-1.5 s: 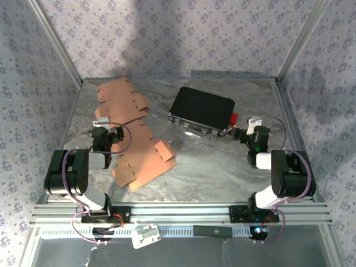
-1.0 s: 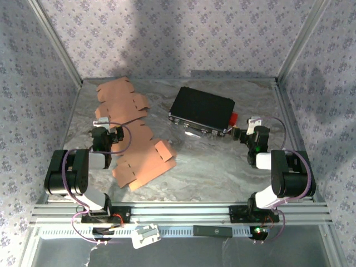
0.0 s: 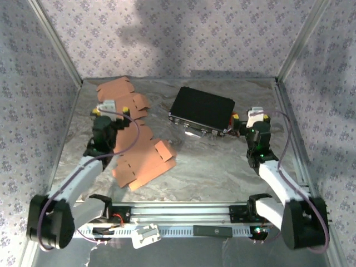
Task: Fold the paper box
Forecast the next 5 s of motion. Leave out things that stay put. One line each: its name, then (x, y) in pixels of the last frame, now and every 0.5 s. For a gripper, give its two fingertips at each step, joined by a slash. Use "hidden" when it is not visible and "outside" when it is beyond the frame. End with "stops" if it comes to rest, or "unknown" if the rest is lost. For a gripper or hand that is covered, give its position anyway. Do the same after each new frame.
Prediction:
brown cardboard box blank: (140, 154) (140, 154) (140, 154) (140, 154) (154, 150) (163, 149) (164, 149) (164, 147) (164, 144) (164, 141) (164, 141)
robot's left gripper: (101, 110)/(123, 109) (116, 125)/(129, 118) (119, 158)/(129, 152) (120, 162)/(129, 156) (140, 162)/(149, 159) (154, 156)/(164, 154) (140, 161)/(149, 157) (141, 160)/(151, 156) (141, 159)/(150, 155) (155, 152)/(167, 158) (163, 153)/(174, 165)
robot's right gripper: (237, 115)/(259, 116) (242, 107)/(259, 113) (184, 155)/(198, 156) (178, 157)/(189, 161) (182, 153)/(192, 160) (189, 148)/(198, 156) (191, 145)/(197, 152) (188, 143)/(193, 149) (189, 145)/(191, 148) (188, 138)/(188, 138) (192, 138)/(192, 139)

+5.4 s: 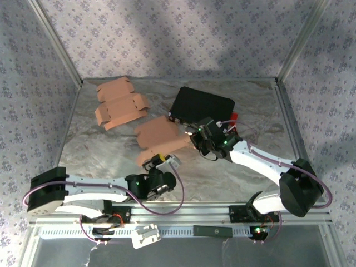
brown cardboard box blank: (164, 140) (166, 134) (167, 133) (170, 135) (173, 137) (176, 140) (175, 142) (175, 151) (176, 148) (177, 144) (179, 141)
robot's left gripper: (161, 154)/(162, 155) (161, 151)/(161, 151) (165, 150)/(165, 150) (165, 149)/(165, 149) (136, 128)/(155, 136) (132, 130)/(142, 127) (126, 138)/(136, 133) (132, 140)/(140, 135) (141, 148)/(141, 148) (148, 138)/(148, 138) (156, 136)/(156, 136)
robot's right gripper: (193, 140)/(193, 140) (194, 128)/(199, 138) (178, 134)/(184, 142) (179, 132)/(181, 134) (180, 129)/(180, 129) (182, 126)/(182, 126) (184, 125)/(184, 125) (185, 129)/(185, 130) (187, 130)/(187, 130) (192, 124)/(192, 124) (197, 121)/(197, 121)

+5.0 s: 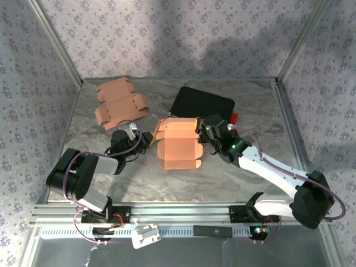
brown cardboard box blank: (179, 141) (179, 142) (180, 145) (179, 153) (177, 152) (178, 153) (182, 154) stops
robot's left gripper: (156, 136)/(156, 136) (165, 133)/(165, 133) (153, 142)/(156, 137) (131, 156)/(136, 151) (137, 153)/(140, 152) (146, 151)/(150, 151) (151, 153)/(156, 154) (155, 154)/(161, 157) (156, 153)/(163, 157) (160, 154)/(166, 158) (161, 152)/(166, 155)
robot's right gripper: (197, 121)/(197, 121) (200, 119)/(200, 119) (199, 124)/(199, 124) (185, 131)/(185, 132) (178, 131)/(178, 131) (178, 133)/(178, 133) (181, 134)/(181, 134) stops

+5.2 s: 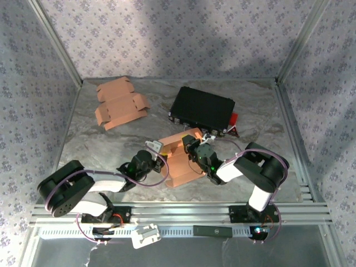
brown cardboard box blank: (182, 156) (181, 155) (180, 155) (178, 153) (175, 148) (171, 141) stops
robot's left gripper: (160, 151)/(166, 154) (159, 150)/(164, 152) (159, 148)/(162, 149) (160, 146)/(161, 146) (153, 140)/(153, 140) (146, 135)/(147, 135) (145, 137)/(145, 137) (146, 135)/(147, 135) stops
robot's right gripper: (182, 136)/(182, 137) (182, 137)/(182, 137) (182, 137)/(182, 137) (182, 137)/(182, 137) (188, 122)/(191, 132) (191, 113)/(198, 121) (186, 129)/(192, 134) (186, 129)/(190, 133) (183, 127)/(187, 130) (176, 126)/(181, 128) (172, 130)/(176, 131)

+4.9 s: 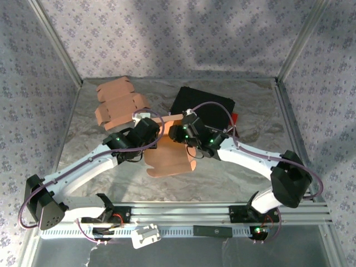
brown cardboard box blank: (170, 142) (171, 142) (171, 142) (169, 134) (169, 124) (174, 115) (175, 113) (174, 114) stops
robot's left gripper: (149, 135)/(149, 135) (149, 135)/(149, 135) (150, 134)/(151, 134) (151, 131)/(151, 131) (154, 112)/(154, 112) (160, 102)/(161, 102) stops
robot's right gripper: (170, 131)/(175, 132) (194, 116)/(198, 117) (201, 117)/(208, 118) (212, 124)/(215, 124) (210, 113)/(213, 113) (203, 109)/(206, 108) (201, 108)/(205, 106) (204, 109)/(208, 107) (201, 109)/(205, 107) (192, 111)/(196, 108) (188, 110)/(195, 107)

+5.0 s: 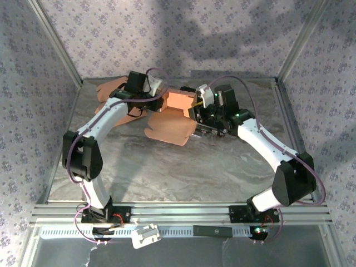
robot's left gripper: (162, 103)/(163, 103) (163, 105)/(163, 105) (161, 109)/(161, 109) (160, 107)/(160, 107) (159, 107)/(159, 107) (160, 106)/(160, 106) (160, 106)/(160, 106) (161, 107)/(161, 107) (161, 107)/(161, 107) (162, 110)/(163, 110) (162, 111)/(165, 111)
robot's right gripper: (188, 110)/(195, 107) (192, 105)/(200, 102) (191, 104)/(198, 102) (191, 105)/(195, 104) (192, 103)/(193, 102) (193, 99)/(193, 99) (193, 99)/(194, 99) (189, 100)/(197, 99) (195, 100)/(198, 100) (197, 104)/(197, 104) (197, 108)/(197, 108)

